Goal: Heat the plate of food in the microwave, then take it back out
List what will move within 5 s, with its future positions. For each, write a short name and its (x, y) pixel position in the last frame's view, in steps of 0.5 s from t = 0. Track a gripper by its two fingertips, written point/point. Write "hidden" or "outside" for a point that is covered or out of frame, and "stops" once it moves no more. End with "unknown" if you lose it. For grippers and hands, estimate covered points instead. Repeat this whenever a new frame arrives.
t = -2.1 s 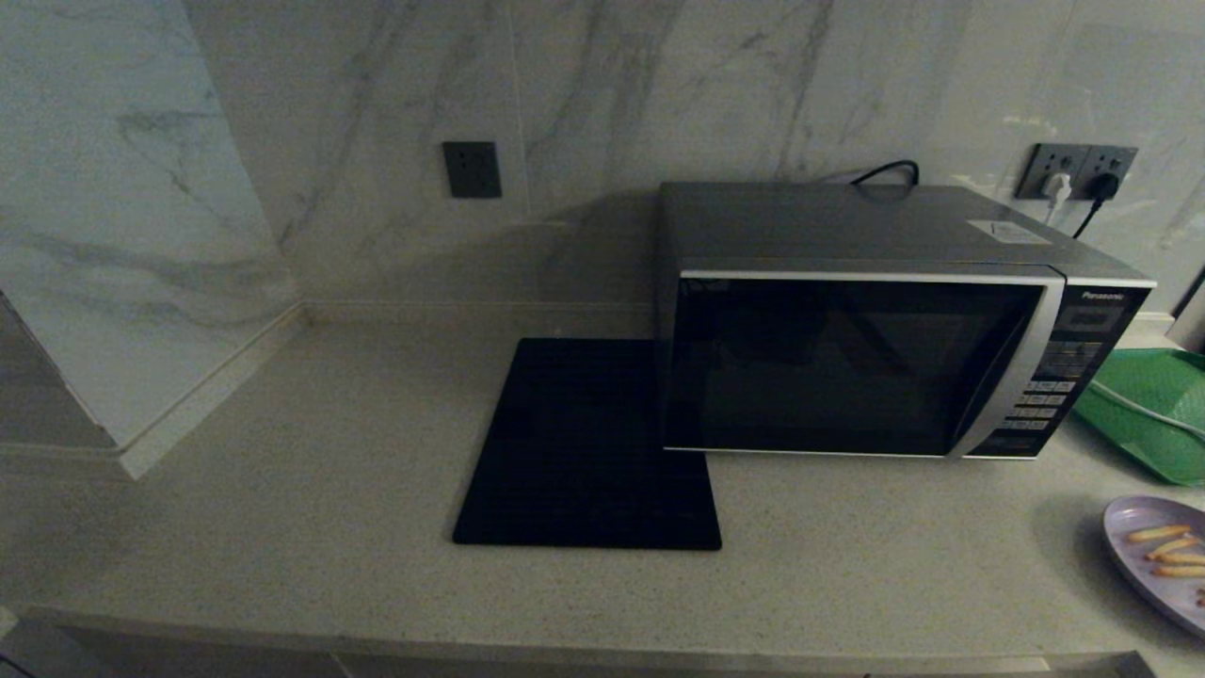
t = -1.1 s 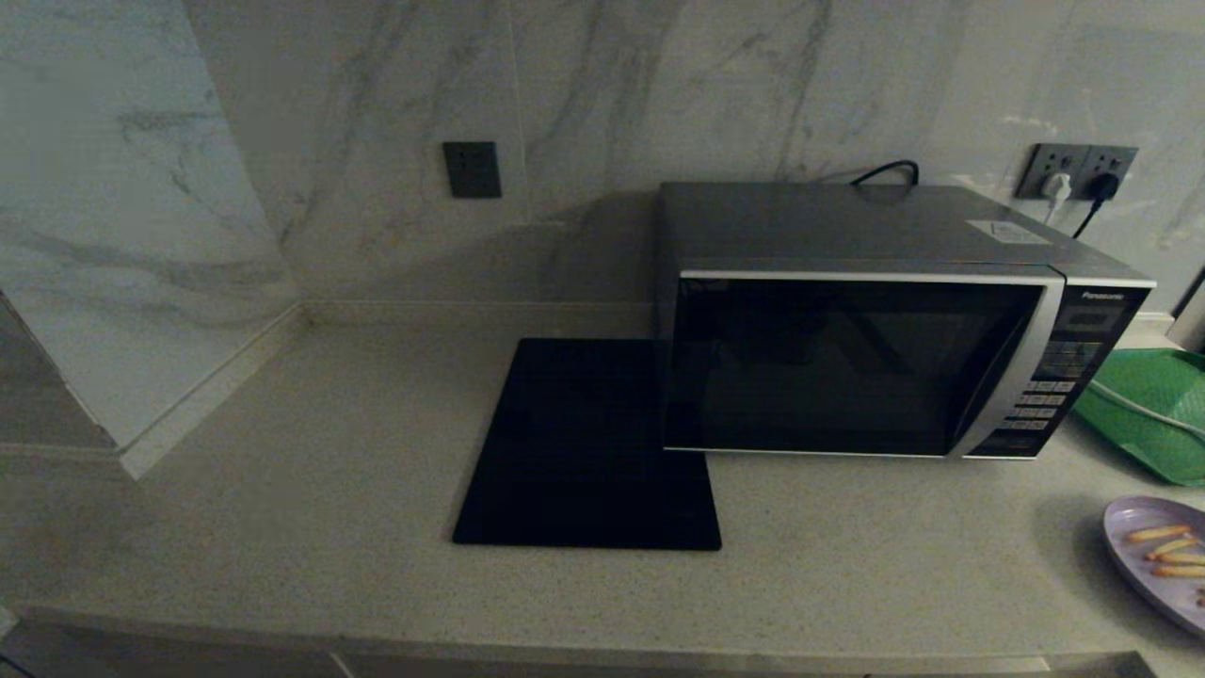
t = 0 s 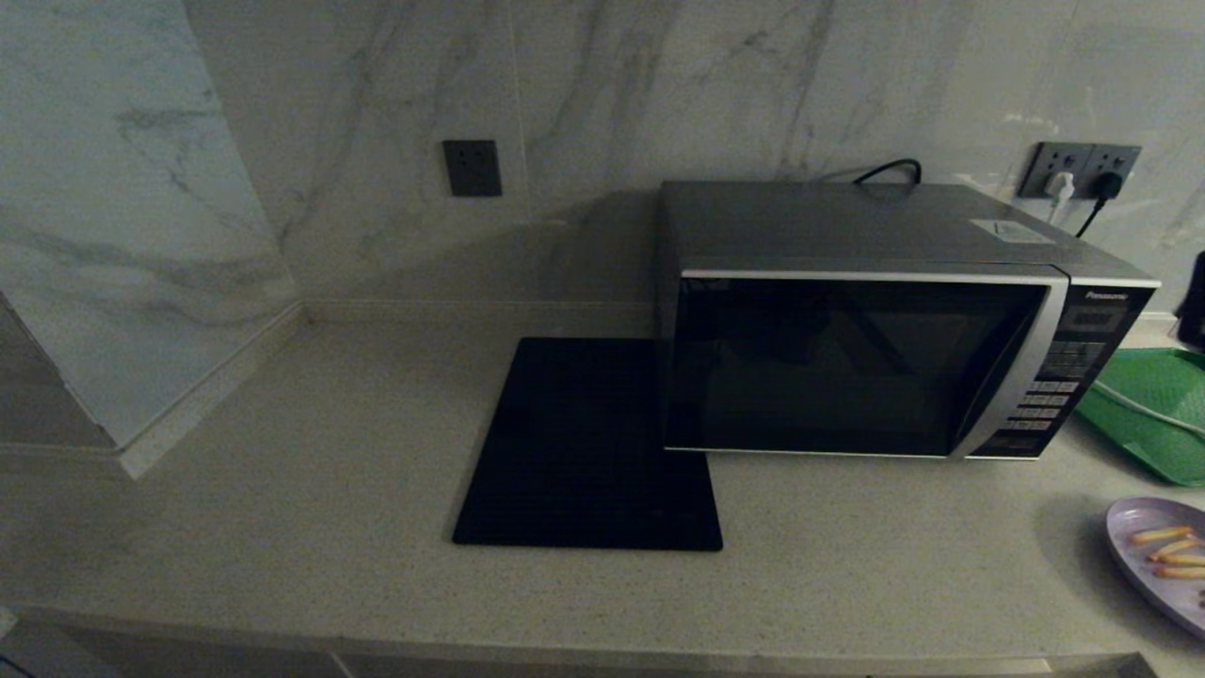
black microwave door with silver handle: (849, 363) (849, 363) (849, 363) (849, 363) (849, 363) (849, 363) (849, 363) (849, 363) (854, 363) (866, 365) (883, 376)
robot's right gripper: (1175, 277)/(1179, 278) (1083, 334)/(1087, 334) (985, 348)/(1062, 349) (982, 364)/(1084, 387) (964, 402)/(1065, 436) (951, 398)/(1048, 433) (965, 386)/(1058, 423) (962, 384)/(1048, 419) (985, 397)/(1010, 407) (996, 401)/(1009, 406) (1033, 401)/(1047, 407)

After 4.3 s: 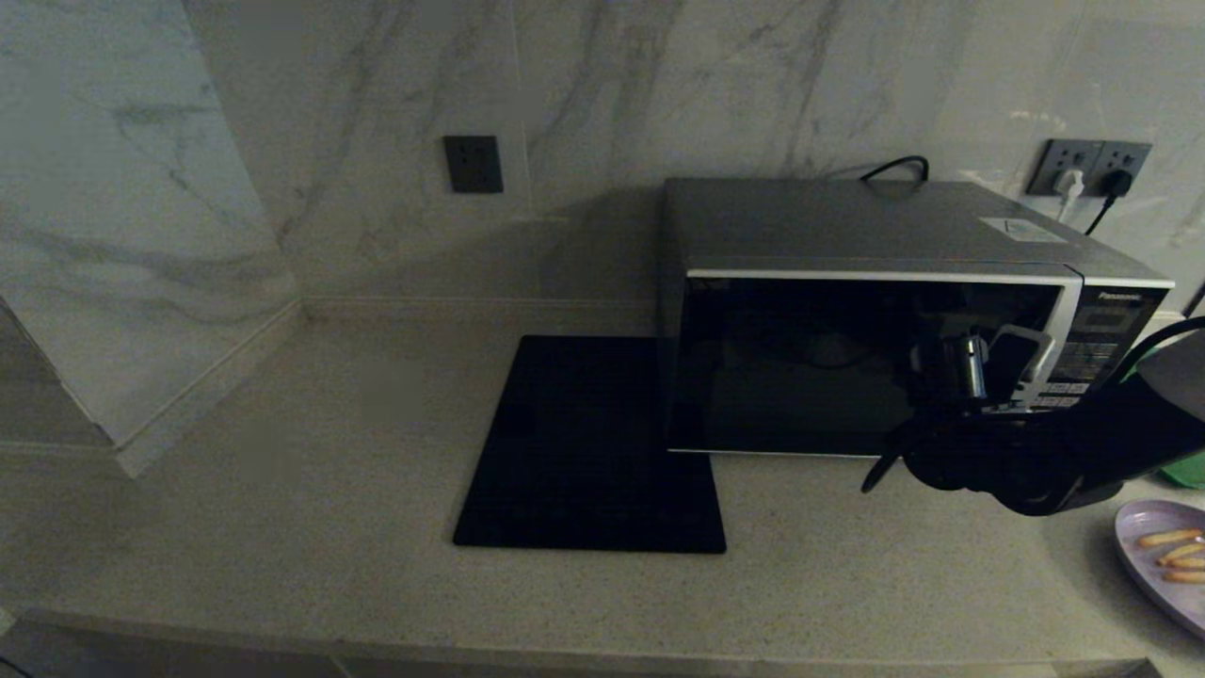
black microwave door with silver handle: (860, 362) (877, 372) (894, 383) stops
robot's right gripper: (994, 401)/(1007, 406) (1014, 402)/(1027, 407) (1041, 408)/(1053, 413) (978, 415)/(981, 416) (1018, 393)/(1021, 394) outside outside outside (1145, 225)/(1148, 227) (1114, 242)/(1117, 243) (1077, 258)/(1080, 259)

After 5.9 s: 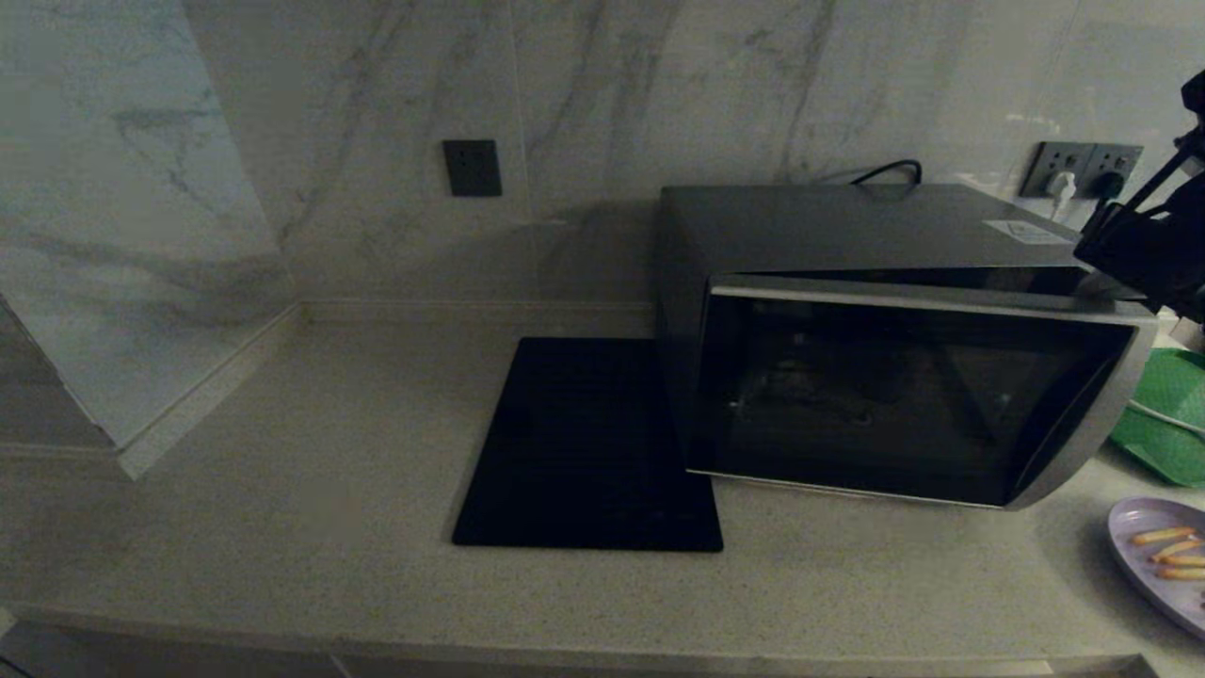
black microwave door with silver handle: (907, 390) (933, 413) (956, 452) (949, 493) (924, 514) (895, 530) (841, 540) (772, 542) (764, 542) (780, 542) (775, 542)
robot's right gripper: (1060, 284)/(1062, 285) (1089, 301)/(1091, 302) (1124, 365)/(1127, 366) (1149, 423)/(1152, 424) (1192, 528)/(1195, 530) (1183, 588)/(1185, 589) (1056, 624)/(1058, 624) (1025, 657)/(1027, 656) (1031, 655)/(1033, 654) (1053, 642)/(1055, 641) (1143, 457)/(1146, 458)

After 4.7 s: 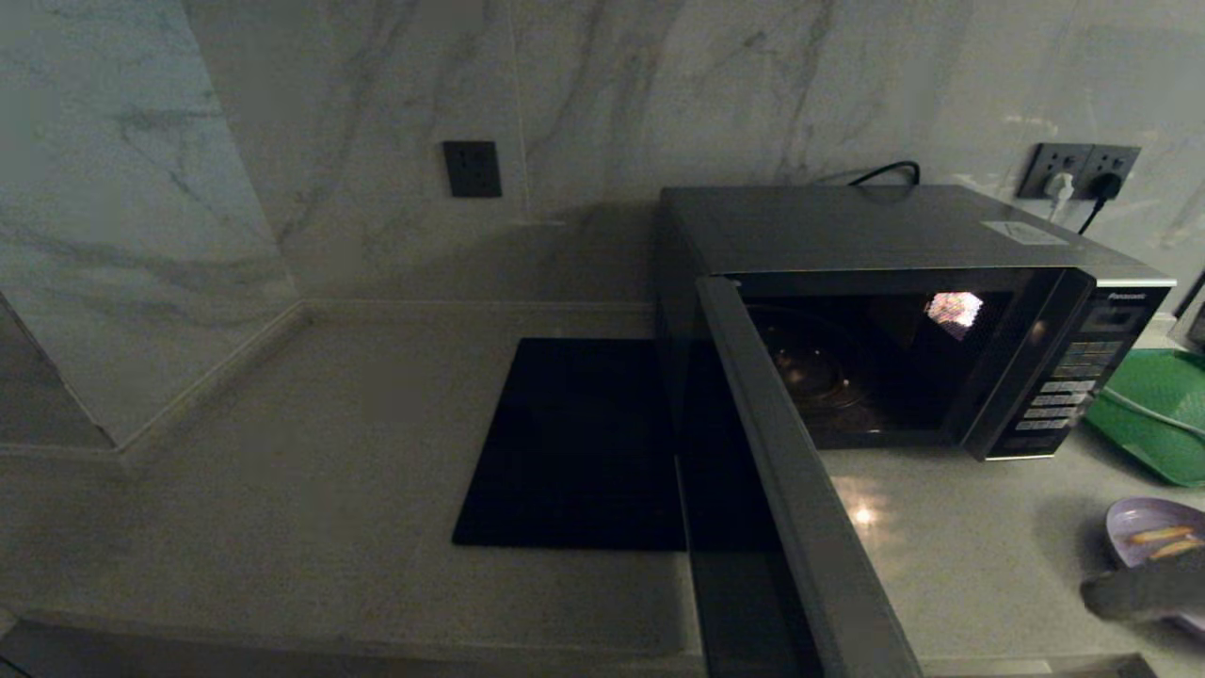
robot's right gripper: (1066, 576)/(1069, 576) outside outside outside outside outside outside outside outside outside outside

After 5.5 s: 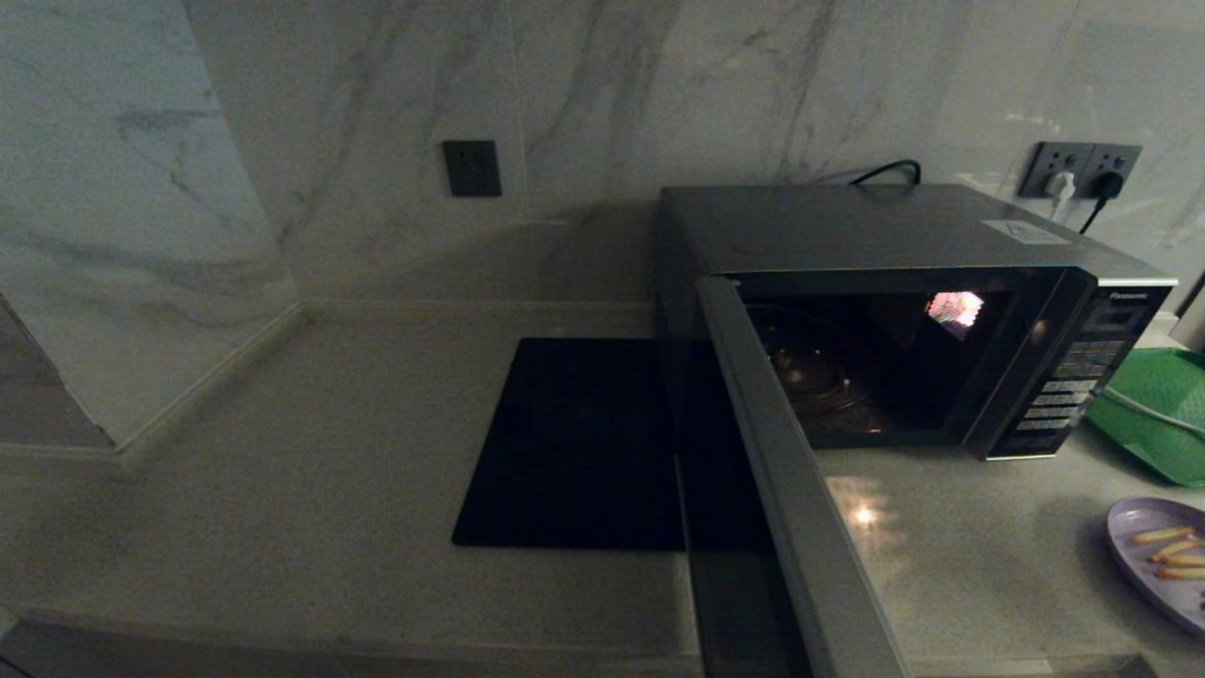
purple plate of fries: (1194, 569) (1194, 569) (1195, 569) (1201, 569) (1201, 569) (1184, 552) (1179, 552) (1169, 534) (1169, 525) (1152, 524) (1115, 524)

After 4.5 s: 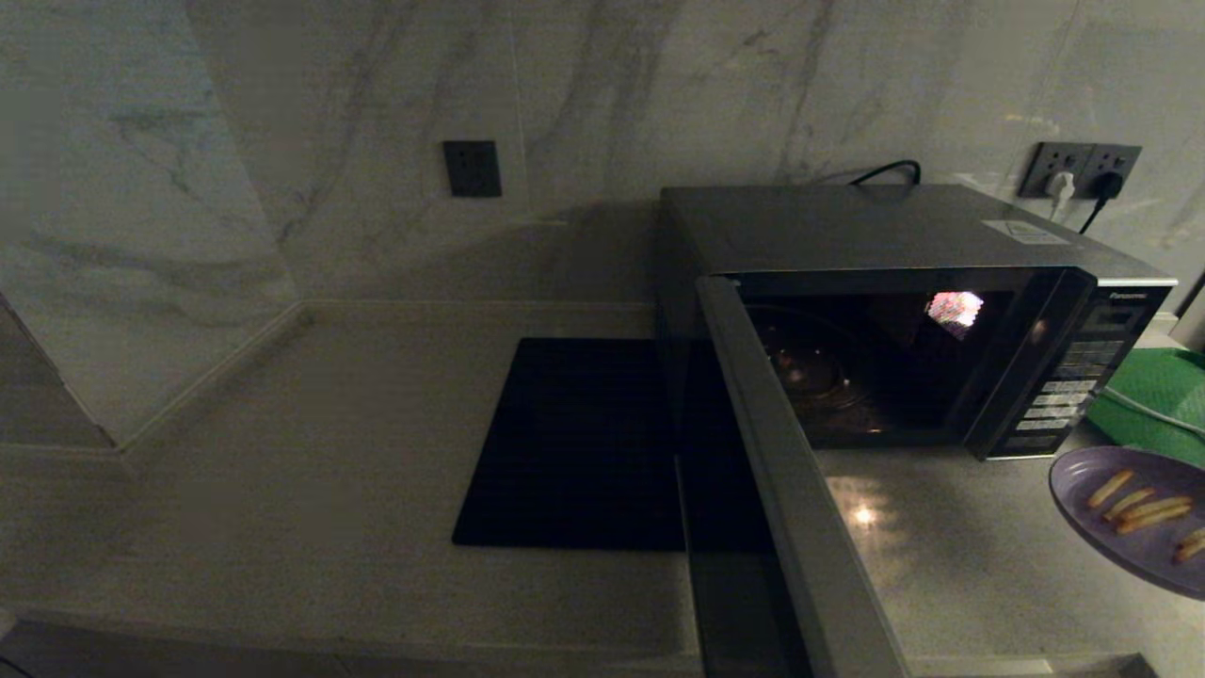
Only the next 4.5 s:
purple plate of fries: (1154, 524) (1117, 524) (1068, 511) (993, 479) (934, 438) (889, 399) (851, 372) (835, 364) (827, 371) (819, 379)
robot's right gripper: outside outside (1171, 530)/(1173, 532) (1083, 490)/(1085, 492) (1021, 446)/(1022, 448) (958, 414)/(960, 415) (916, 390)/(918, 391) (892, 373)/(894, 375) (878, 387)/(879, 389) (872, 401)/(874, 402)

